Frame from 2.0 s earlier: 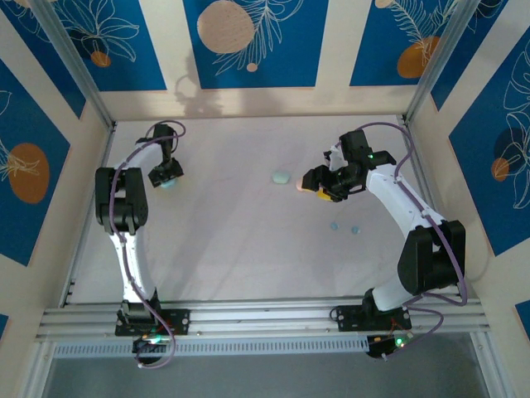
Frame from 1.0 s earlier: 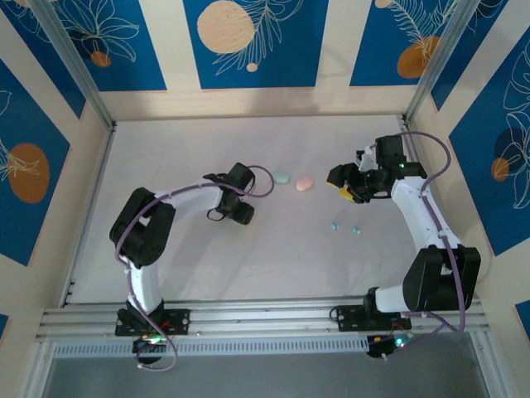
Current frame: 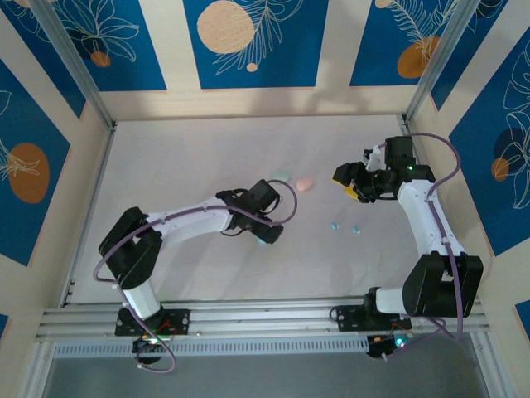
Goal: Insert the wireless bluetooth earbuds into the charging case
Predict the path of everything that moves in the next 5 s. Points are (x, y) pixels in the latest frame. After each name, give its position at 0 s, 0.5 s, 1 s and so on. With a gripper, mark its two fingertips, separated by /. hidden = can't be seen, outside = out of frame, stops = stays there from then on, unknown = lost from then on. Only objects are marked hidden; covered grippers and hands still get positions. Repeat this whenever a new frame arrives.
robot's left gripper: (250, 215)/(274, 232) (241, 233)/(268, 230) (250, 238)/(267, 236) (250, 237)/(264, 241) (248, 238)/(260, 248) (230, 221)/(254, 234) (196, 211)/(222, 211) (186, 214)/(213, 212) stops
robot's right gripper: (333, 179)/(344, 189) (332, 181)/(342, 191) (330, 181)/(340, 191) (329, 181)/(339, 192) (321, 183)/(331, 193) (297, 187)/(309, 186) (273, 228)/(274, 213) (263, 234)/(260, 219) (265, 236)/(262, 219) (265, 241)/(263, 225) (257, 243)/(255, 227)

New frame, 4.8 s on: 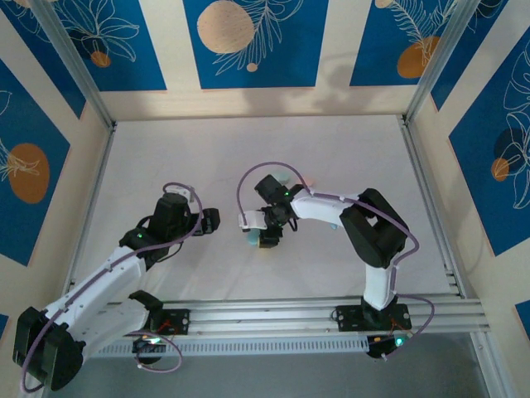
blue charging case: (254, 235) (251, 235) (252, 235) (252, 235) (258, 205) (261, 194) (263, 189) stops
robot's left gripper: (187, 215)/(214, 213) (187, 215)/(214, 213) (187, 216)/(214, 213) (189, 215)/(215, 212) (208, 197)/(229, 199) (243, 185)/(256, 185) (255, 192)/(260, 190) (259, 186)/(261, 184) (260, 187)/(262, 185) (259, 188)/(264, 184) (245, 178)/(256, 193)
robot's right gripper: (260, 243)/(258, 227) (253, 242)/(250, 226) (260, 246)/(257, 231) (257, 242)/(256, 231) (259, 212)/(260, 201) (259, 203)/(261, 192) (259, 198)/(263, 188) (268, 201)/(273, 184) (267, 196)/(271, 181) (267, 193)/(270, 182) (270, 194)/(269, 185)

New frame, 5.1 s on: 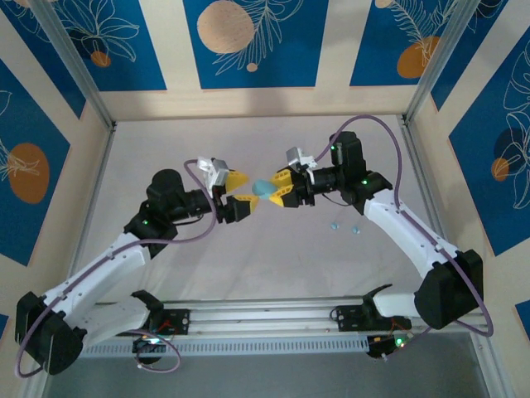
blue charging case: (264, 189) (264, 191) (264, 191) (265, 190) (266, 189) (265, 184) (263, 179) (259, 174) stops
robot's left gripper: (248, 180)/(258, 198) (258, 187)/(264, 203) (262, 187)/(266, 202) (264, 190)/(266, 200) (263, 187)/(266, 197) (263, 189)/(266, 198) (261, 181)/(264, 189) (258, 177)/(262, 186) stops
robot's right gripper: (270, 196)/(269, 186) (269, 197)/(268, 188) (269, 197)/(268, 188) (269, 198)/(268, 188) (271, 191)/(270, 177) (275, 165)/(277, 157) (301, 147)/(313, 143) (333, 195)/(344, 203) (323, 211)/(338, 217) (322, 213)/(337, 219) (322, 215)/(337, 220)

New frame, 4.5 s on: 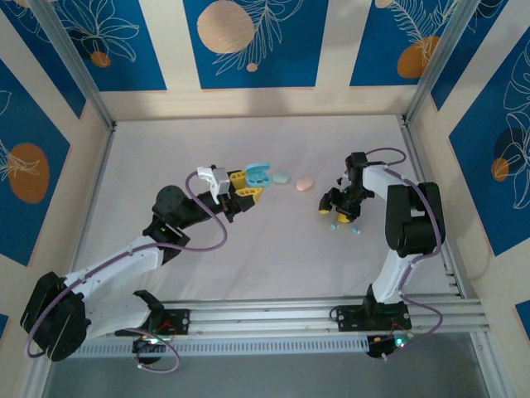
blue earbud: (335, 226) (335, 226) (335, 227) (334, 228) (334, 228) (334, 227) (334, 227) (334, 227) (333, 228) (324, 222) (306, 206)
robot's right gripper: (322, 213)/(337, 219) (322, 215)/(337, 220) (322, 221)/(336, 225) (326, 223)/(336, 224) (328, 225)/(337, 225) (329, 224)/(336, 224) (329, 225)/(336, 225) (329, 225)/(335, 225) (329, 225)/(335, 225) (326, 221)/(330, 221) (299, 199)/(302, 201)

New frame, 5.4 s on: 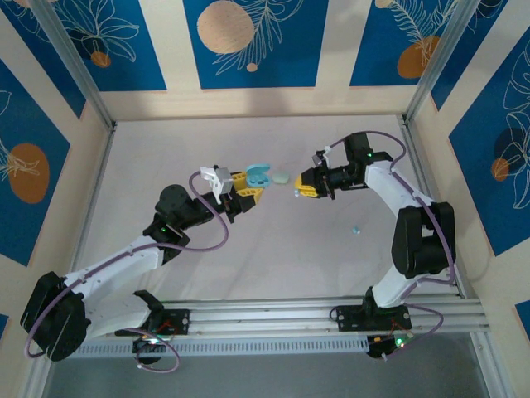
blue earbud: (296, 192) (295, 182) (292, 177) (274, 179) (263, 180) (259, 179) stops
robot's right gripper: (295, 186)/(296, 189) (293, 176)/(294, 179) (290, 170)/(290, 173) (272, 170)/(273, 171) (260, 176)/(262, 177) (256, 174)/(258, 175) (254, 172)/(257, 173) (253, 170)/(256, 171) (255, 171)/(260, 172) (257, 171)/(261, 171) (254, 174)/(258, 175)

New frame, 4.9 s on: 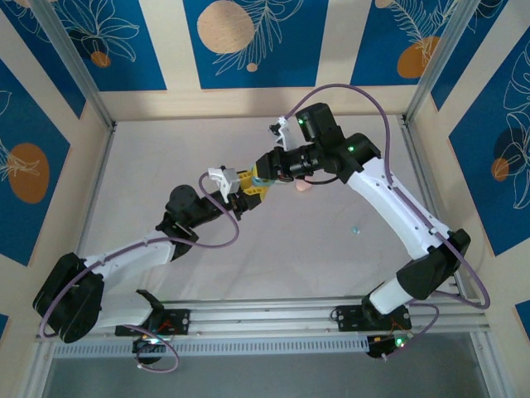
robot's right gripper: (254, 174)/(258, 175) (254, 174)/(259, 175) (256, 173)/(263, 175) (258, 174)/(266, 176) (343, 166)/(354, 171) (362, 212)/(370, 220) (350, 214)/(360, 221) (347, 221)/(358, 228) (348, 225)/(358, 230) stops

